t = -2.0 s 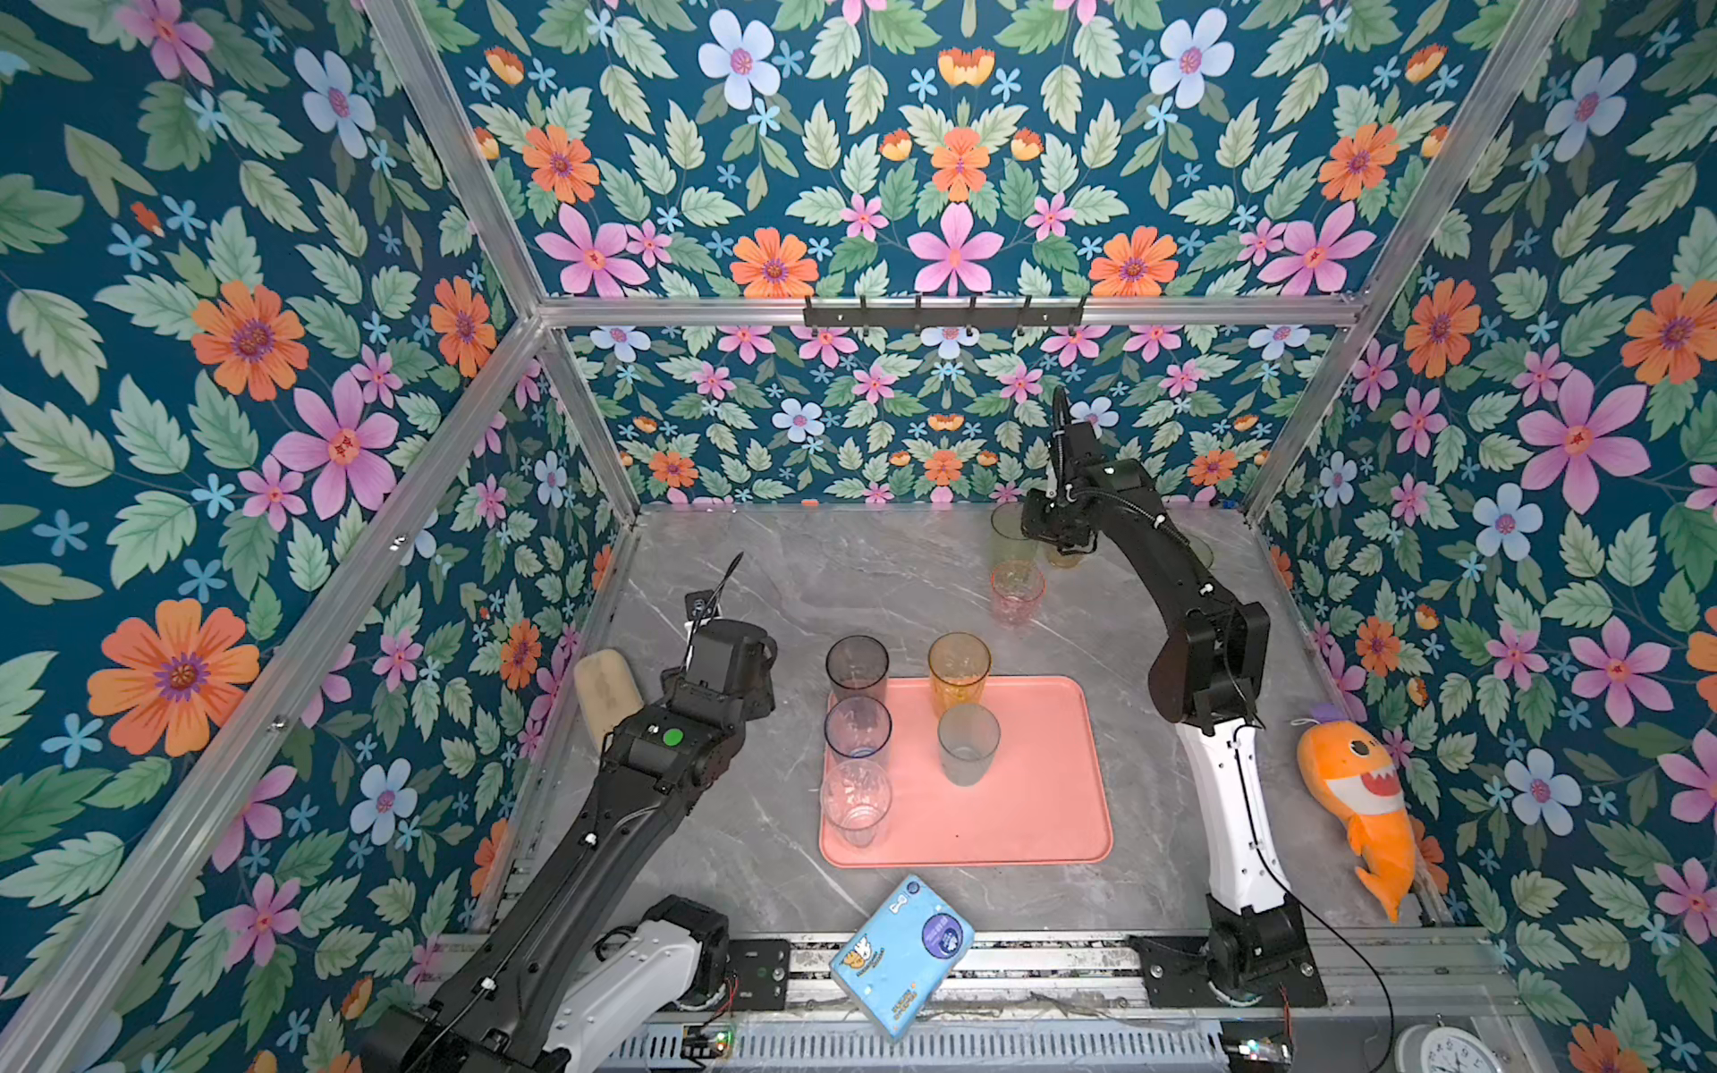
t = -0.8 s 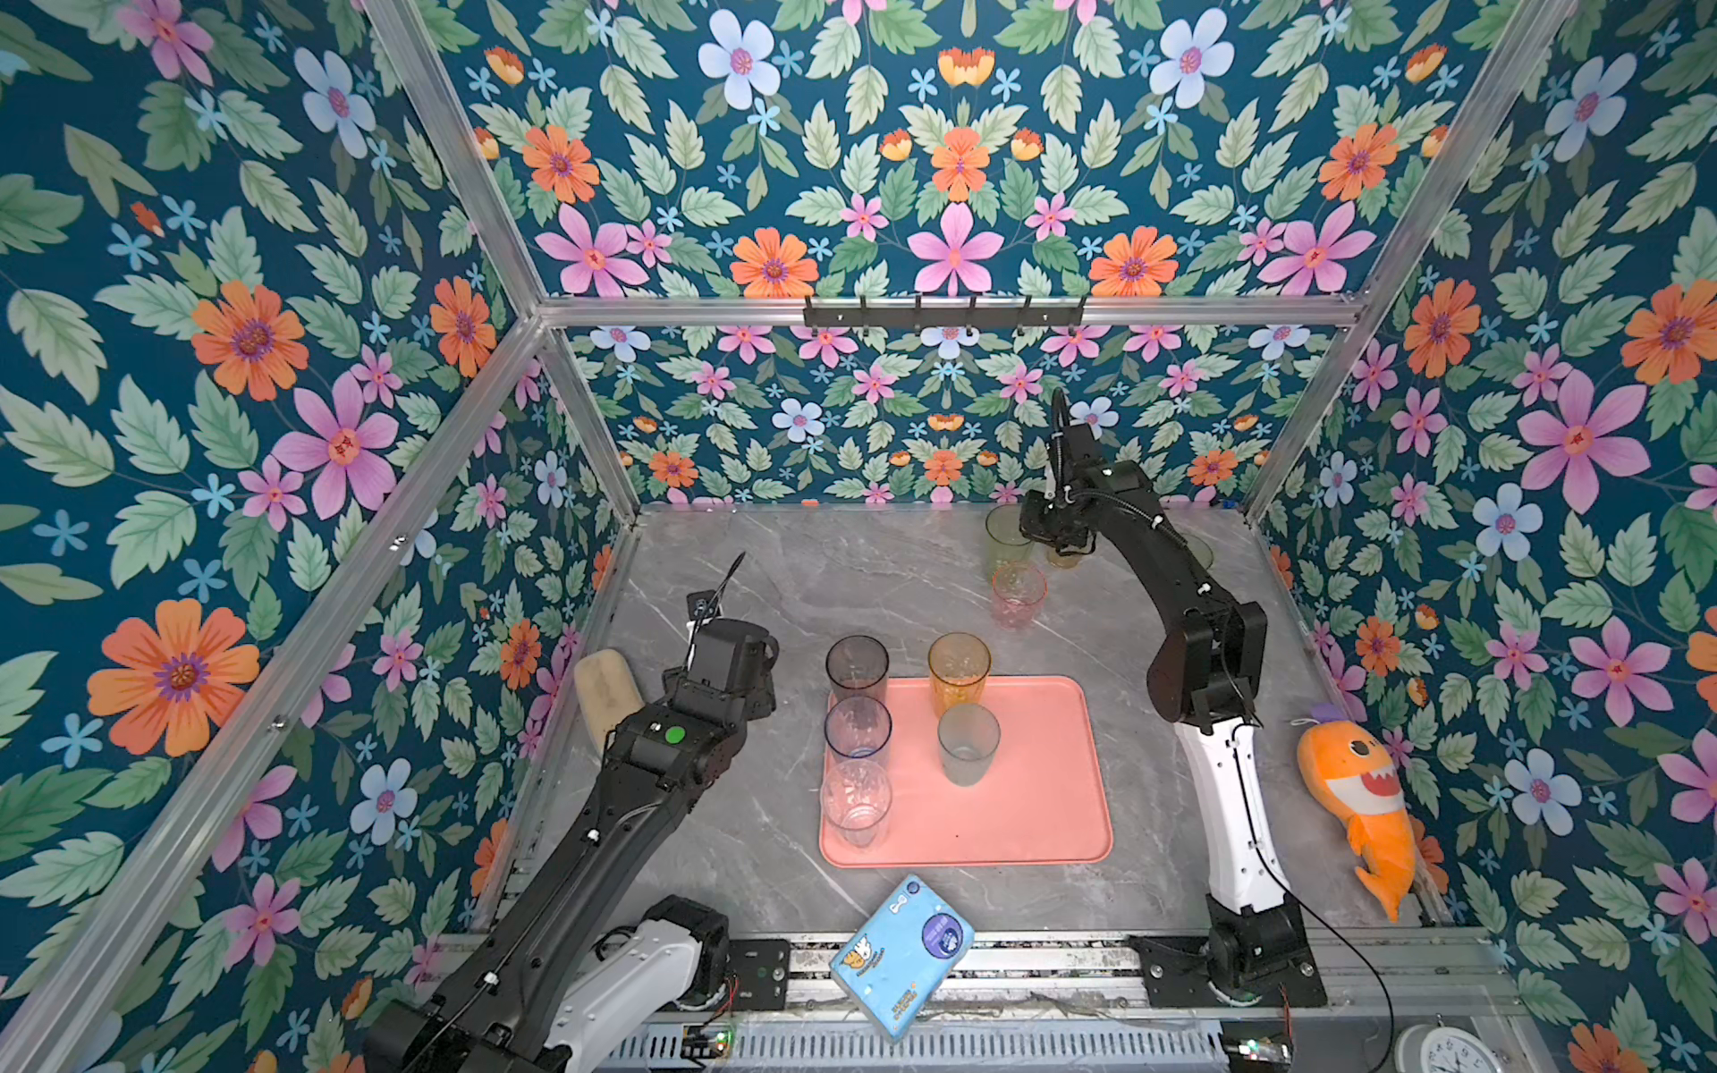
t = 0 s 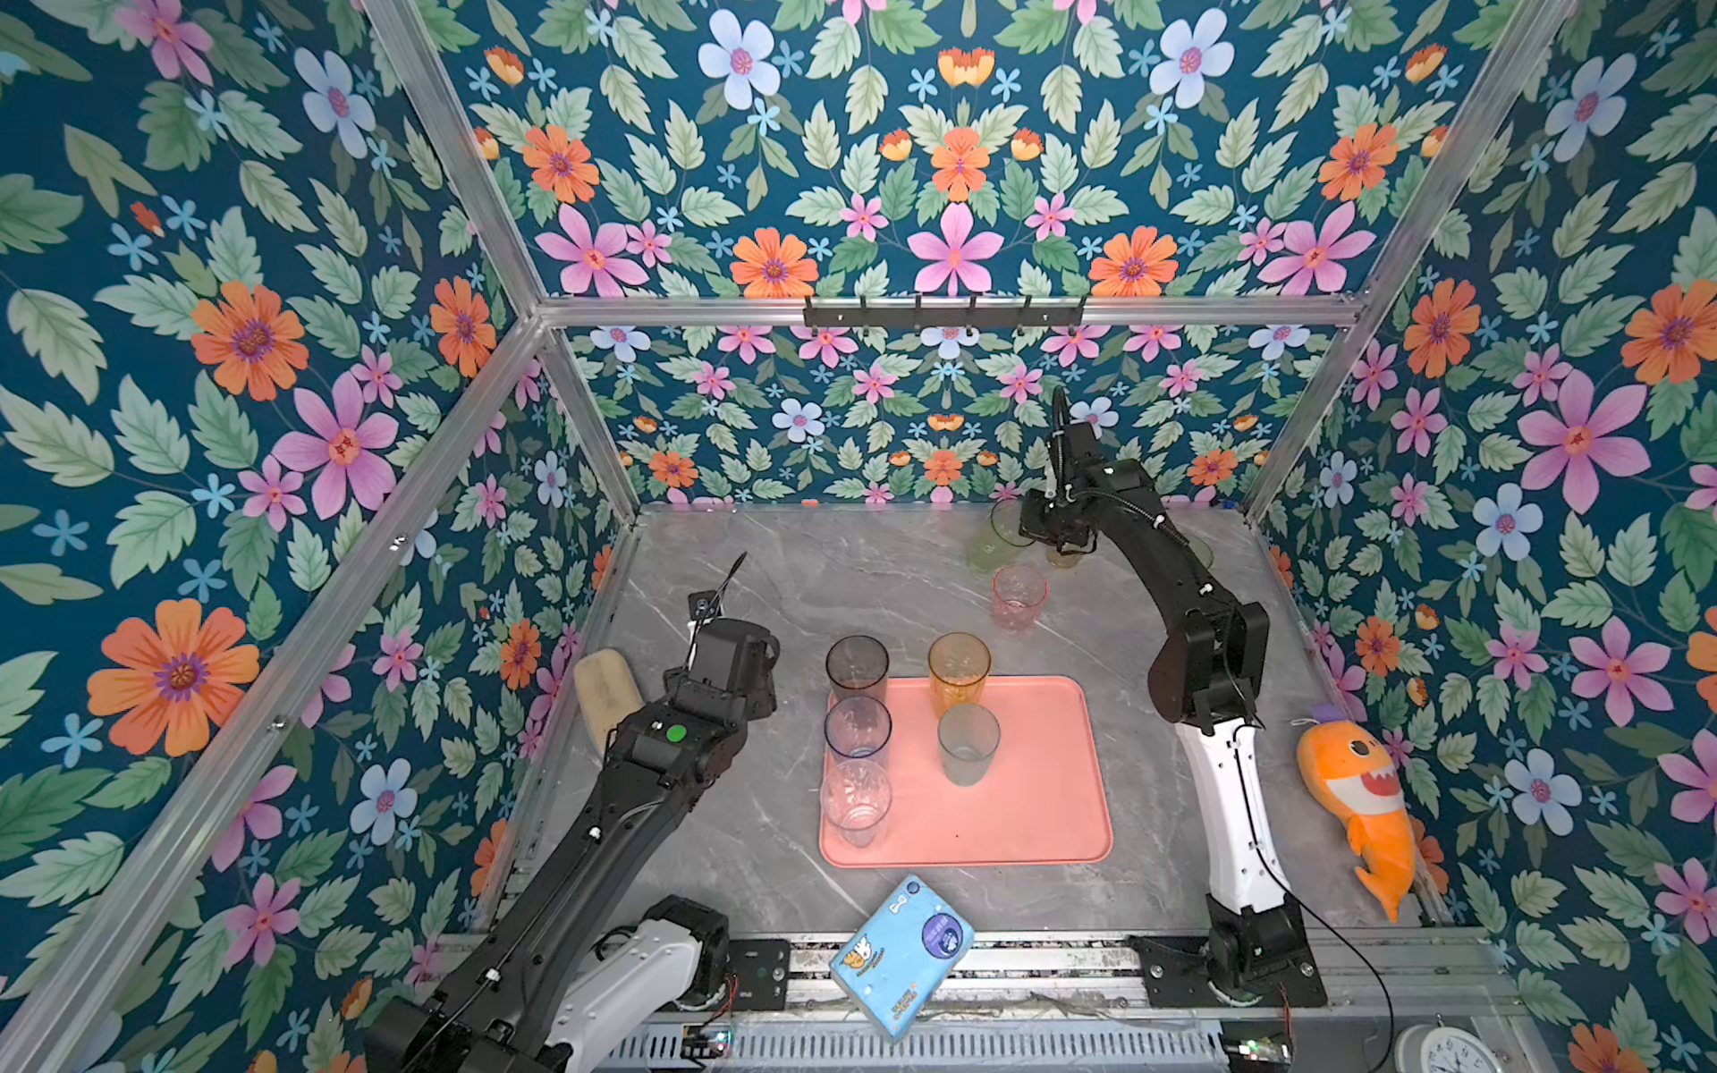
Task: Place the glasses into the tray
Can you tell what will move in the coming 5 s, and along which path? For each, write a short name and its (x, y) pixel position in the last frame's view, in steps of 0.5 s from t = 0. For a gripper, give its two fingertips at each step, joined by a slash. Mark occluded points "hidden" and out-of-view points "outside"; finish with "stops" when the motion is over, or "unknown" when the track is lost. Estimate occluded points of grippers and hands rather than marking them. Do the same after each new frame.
tall yellow-green glass: (1003, 531) (1006, 523) (1022, 515) (1052, 540) (1069, 607) (1058, 674) (1052, 731) (1034, 764) (998, 790) (976, 799) (974, 799)
right gripper: (1025, 528)/(1036, 534) (1033, 518)/(1044, 523) (1051, 510)/(1062, 515) (1081, 534)/(1092, 539) (1096, 599)/(1107, 602) (1085, 666)/(1095, 666) (1074, 723)/(1087, 721) (1053, 756)/(1067, 753) (1015, 781)/(1028, 779) (990, 791)/(1003, 789) (987, 791)/(1000, 789)

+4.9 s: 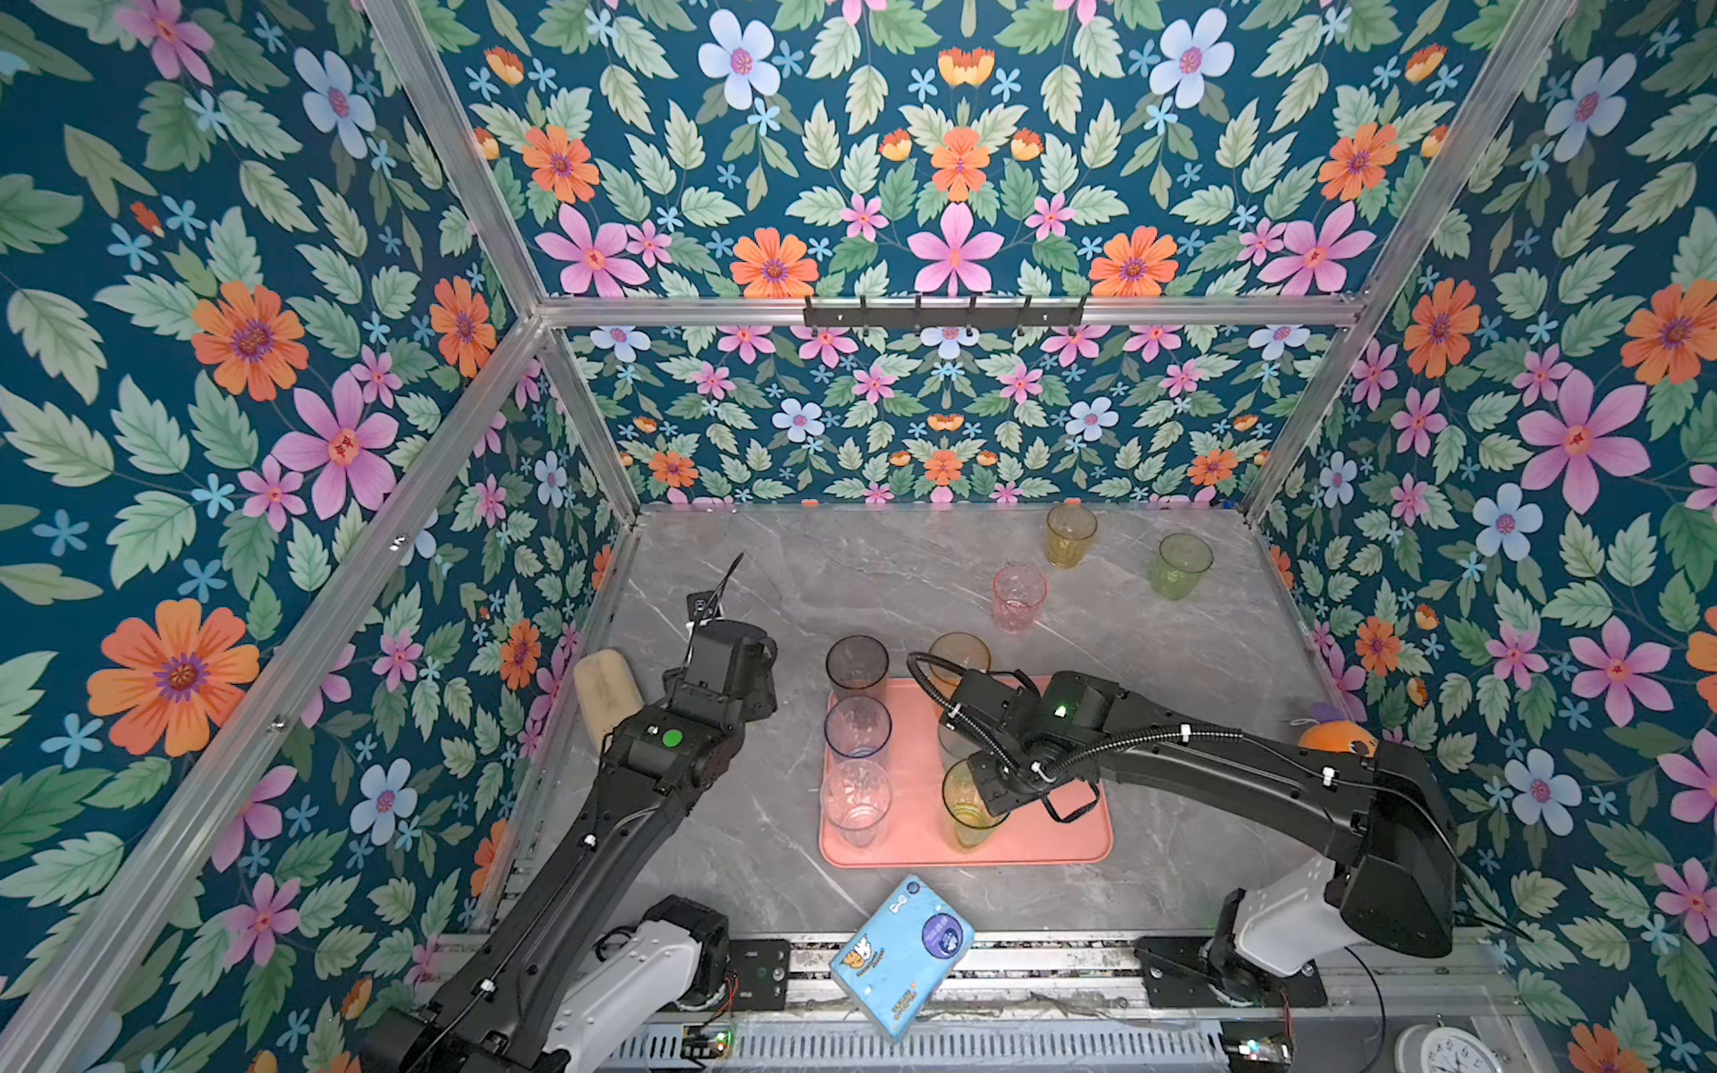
right gripper: (987, 791)/(1001, 789) (982, 791)/(998, 789) (977, 791)/(1000, 785) (979, 783)/(1004, 773) (994, 741)/(1020, 732) (1024, 662)/(1049, 654) (1046, 596)/(1070, 591) (1047, 575)/(1070, 574) (1040, 572)/(1062, 574) stops

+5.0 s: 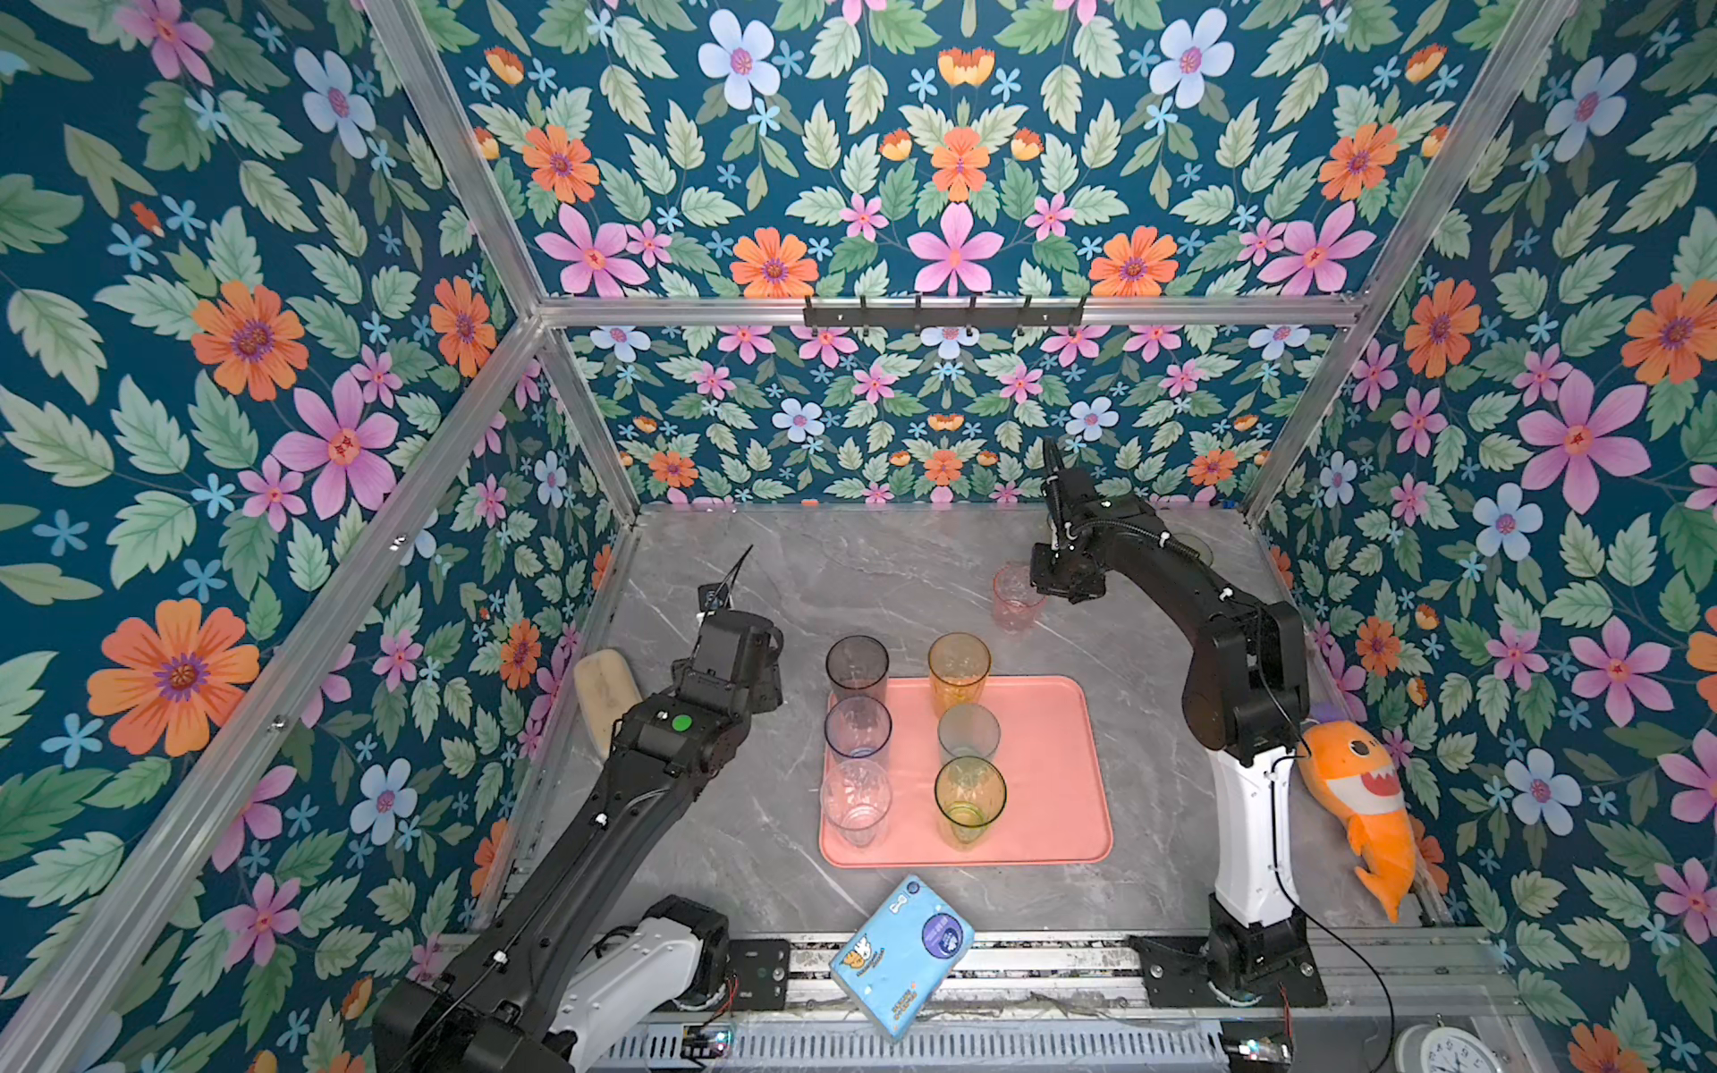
short pink glass: (1017, 593) (1017, 593) (1019, 593) (1023, 598) (1026, 615) (1032, 651) (1033, 673) (1035, 682) stops
right gripper: (1033, 577)/(1052, 582) (1030, 579)/(1044, 585) (1032, 579)/(1044, 585) (1036, 584)/(1047, 590) (1038, 602)/(1049, 606) (1044, 636)/(1055, 638) (1044, 659)/(1055, 662) (1048, 671)/(1059, 674) stops

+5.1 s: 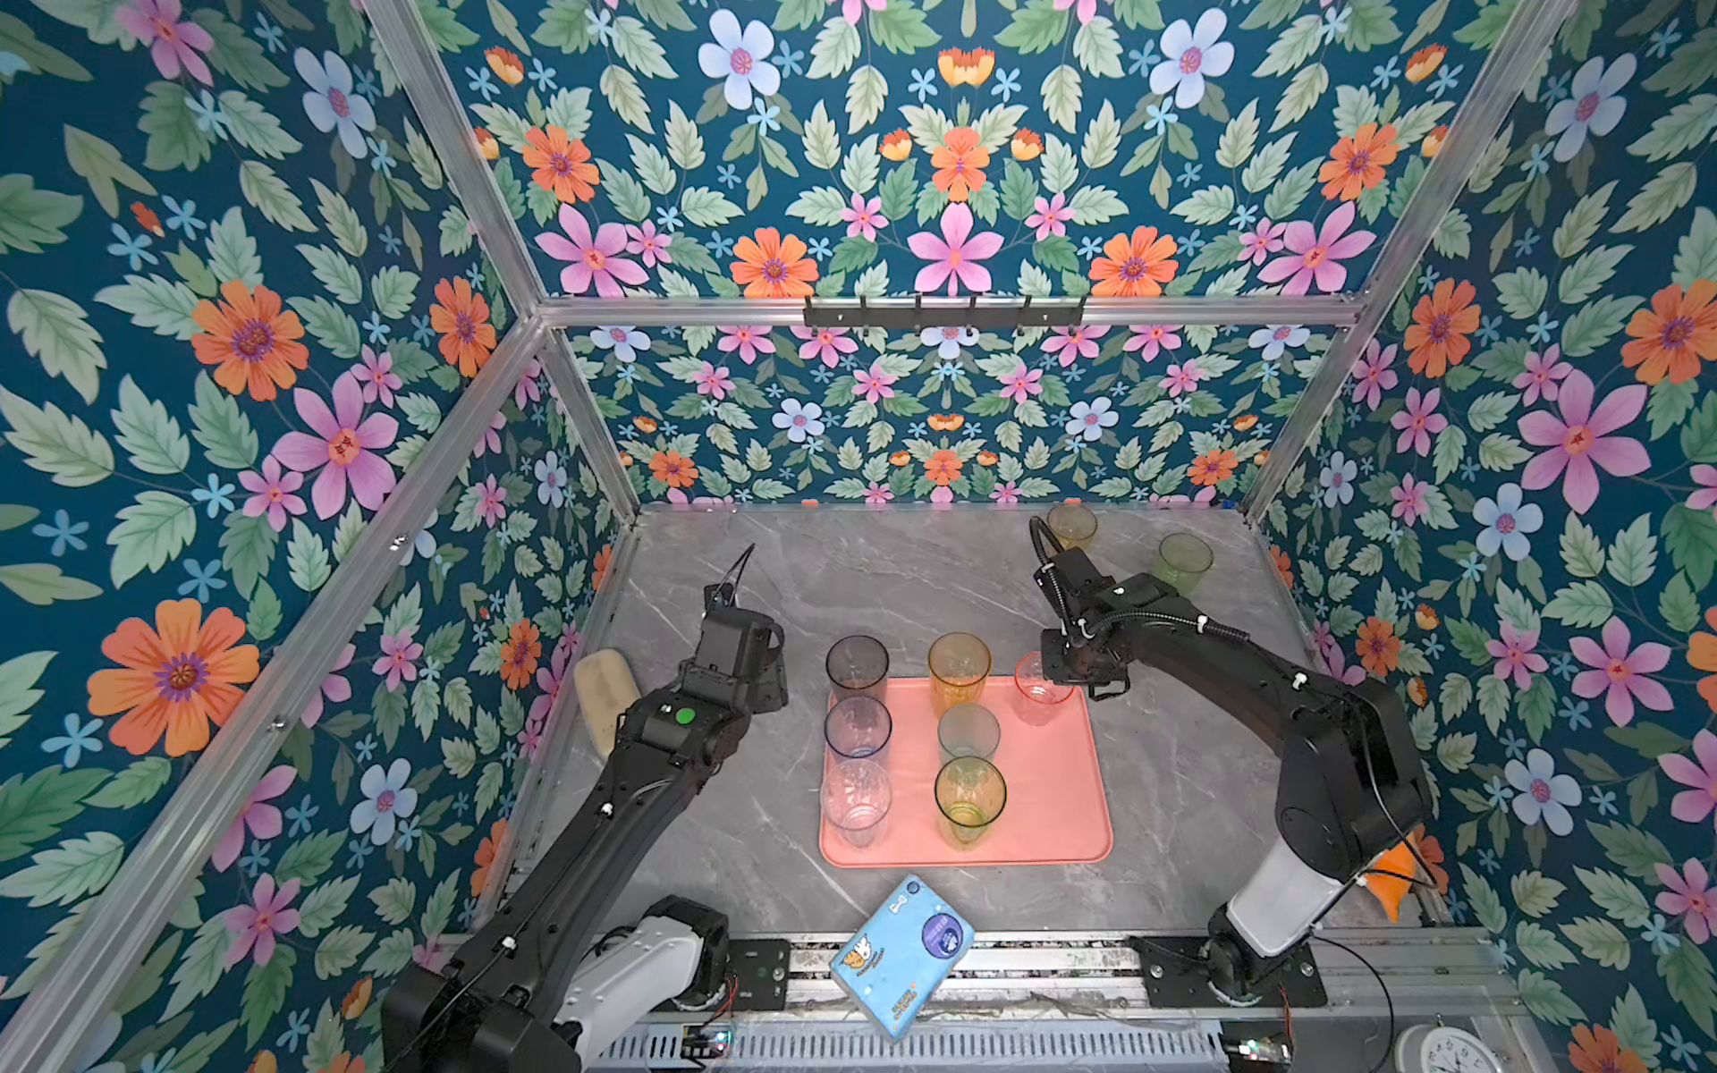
right gripper: (1046, 668)/(1068, 671) (1059, 624)/(1080, 627) (1084, 572)/(1106, 577) (1087, 541)/(1108, 549) (1091, 528)/(1110, 539) (1083, 523)/(1102, 534) stops

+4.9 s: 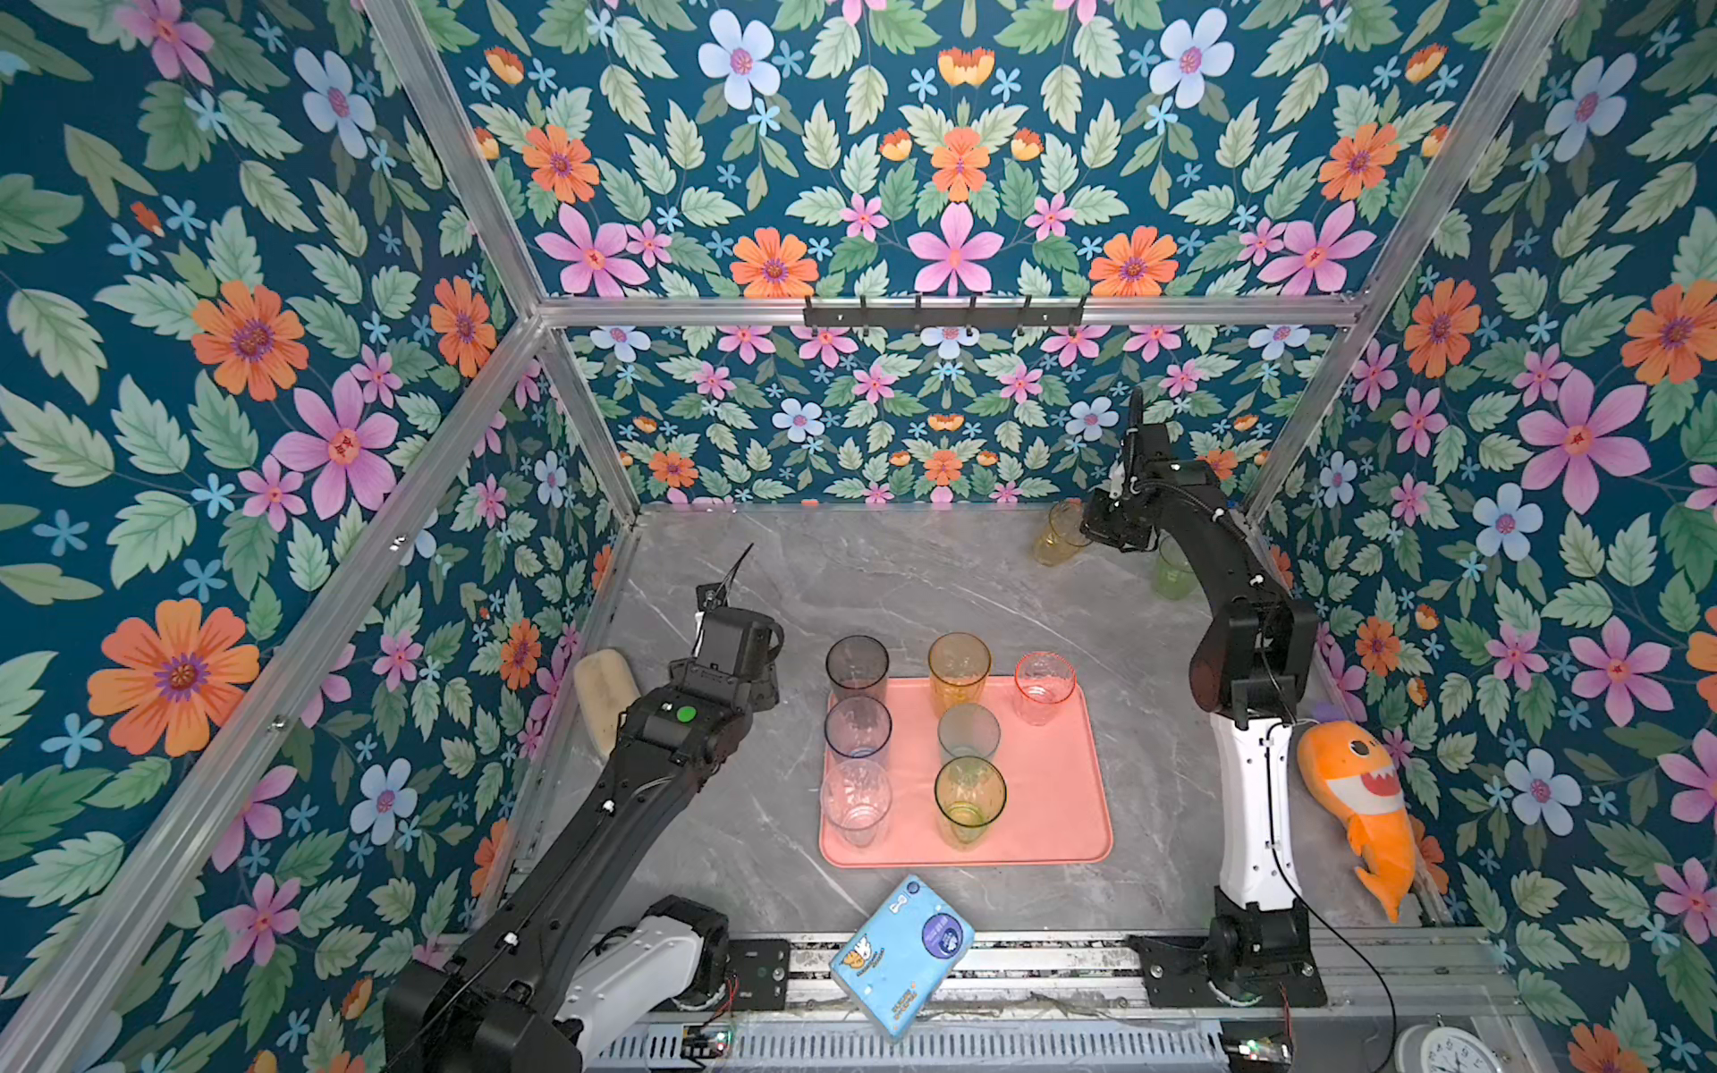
short amber glass: (1060, 534) (1068, 542) (1095, 584) (1116, 627) (1124, 679) (1124, 722) (1092, 746) (1068, 751) (1053, 753) stops
right gripper: (1081, 526)/(1092, 531) (1084, 534)/(1095, 539) (1107, 574)/(1118, 579) (1128, 618)/(1139, 622) (1138, 671)/(1148, 673) (1140, 719)/(1151, 722) (1111, 743)/(1121, 743) (1085, 749)/(1096, 749) (1068, 749)/(1079, 749) stops

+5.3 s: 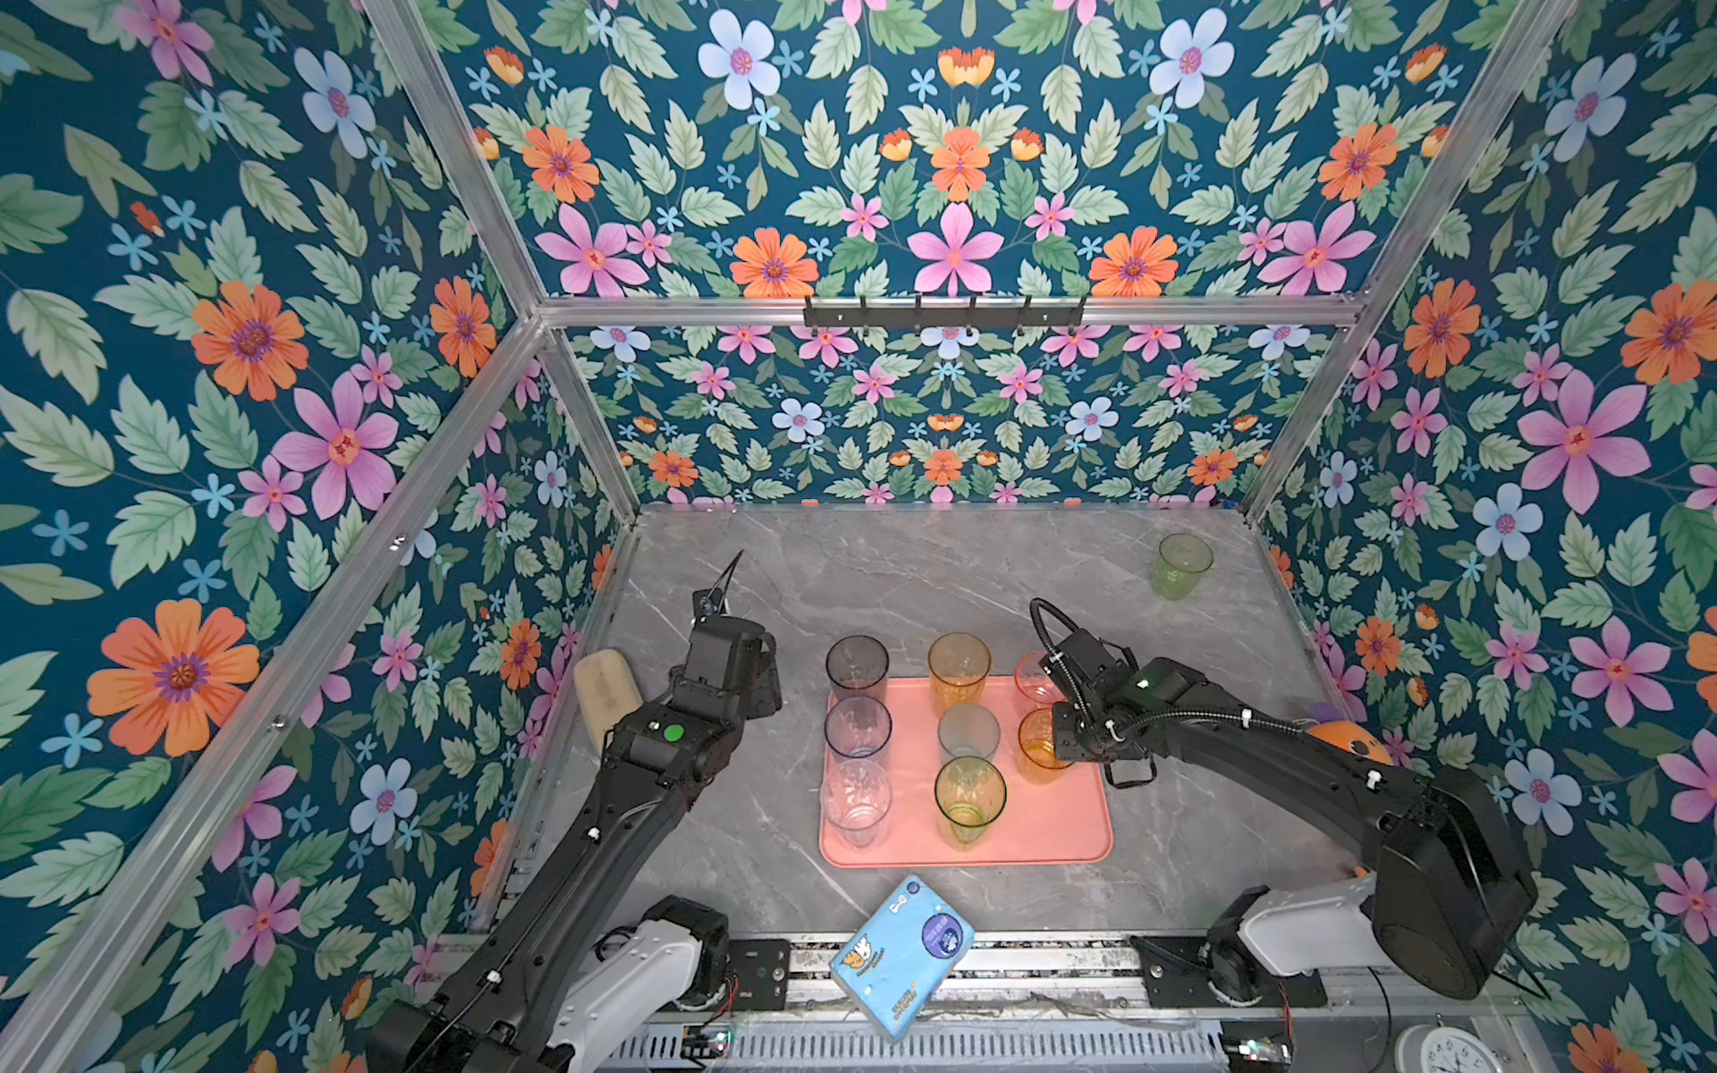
right gripper: (1057, 740)/(1070, 740) (1055, 740)/(1076, 738) (1062, 720)/(1086, 715) (1085, 656)/(1109, 653) (1110, 574)/(1132, 578) (1161, 541)/(1183, 548) (1180, 542)/(1201, 551) (1189, 548)/(1210, 559) (1189, 554)/(1210, 564) stops

